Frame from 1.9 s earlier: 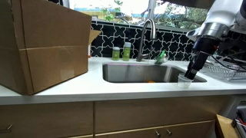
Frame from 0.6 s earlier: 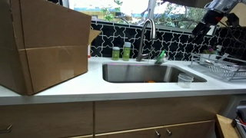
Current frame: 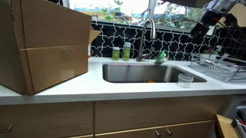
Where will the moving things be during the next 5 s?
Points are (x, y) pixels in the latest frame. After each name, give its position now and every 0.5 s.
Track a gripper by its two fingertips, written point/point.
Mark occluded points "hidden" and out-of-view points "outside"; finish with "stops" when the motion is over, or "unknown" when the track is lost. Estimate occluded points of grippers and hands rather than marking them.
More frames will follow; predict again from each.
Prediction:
gripper: (193, 43)/(188, 43) (206, 51)/(198, 51) (225, 53)/(213, 52) (234, 54)/(220, 53) (240, 57)/(227, 55) (244, 59)/(232, 58) (239, 62)/(227, 62) (235, 66)/(223, 66) (233, 69)/(222, 69) (228, 70)/(222, 70) (225, 71)/(224, 71)

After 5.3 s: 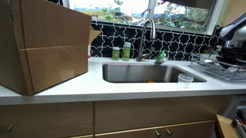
large metal spoon with black handle: (223, 66) (222, 64) (223, 62) (222, 58) (222, 56) (220, 48) (218, 40) (213, 38) (208, 39) (199, 41) (188, 45)
gripper: (225, 71)/(224, 71) (226, 68)/(225, 68) (227, 63)/(226, 62) (228, 59)/(227, 59) (227, 56)/(226, 56) (227, 45)/(225, 45) (223, 39)/(222, 39) (212, 41)/(211, 41) (211, 41)/(210, 40) (200, 43)/(199, 43) (190, 46)/(190, 46)

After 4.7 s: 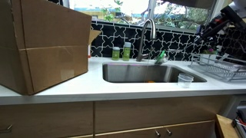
large metal spoon with black handle: (195, 42) (184, 46) (177, 48) (174, 47) (173, 47) (173, 48) (177, 49) (182, 51) (188, 52) (193, 53) (198, 54)
gripper: (196, 44)/(196, 43) (187, 48)/(186, 47) (176, 51)/(176, 50) (172, 51)/(171, 50) (171, 51)/(171, 50) (172, 51)/(171, 50) (174, 52)/(174, 51) (184, 53)/(183, 52) (191, 53)/(190, 52) (197, 55)/(196, 54) (201, 56)/(201, 55)

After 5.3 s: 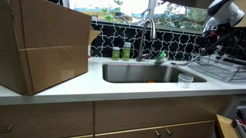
large metal spoon with black handle: (200, 55) (202, 56) (204, 57) (206, 57) (208, 58) (209, 59) (210, 59) (210, 59) (211, 58) (212, 57) (214, 57)
gripper: (204, 57)/(203, 56) (206, 58)/(205, 57) (207, 59)/(207, 58) (210, 60)/(209, 59) (212, 61)/(211, 60) (213, 62)/(213, 61) (213, 62)/(213, 62) (213, 62)/(213, 62) (214, 62)/(214, 61) (215, 59)/(215, 59) (217, 60)/(217, 59)

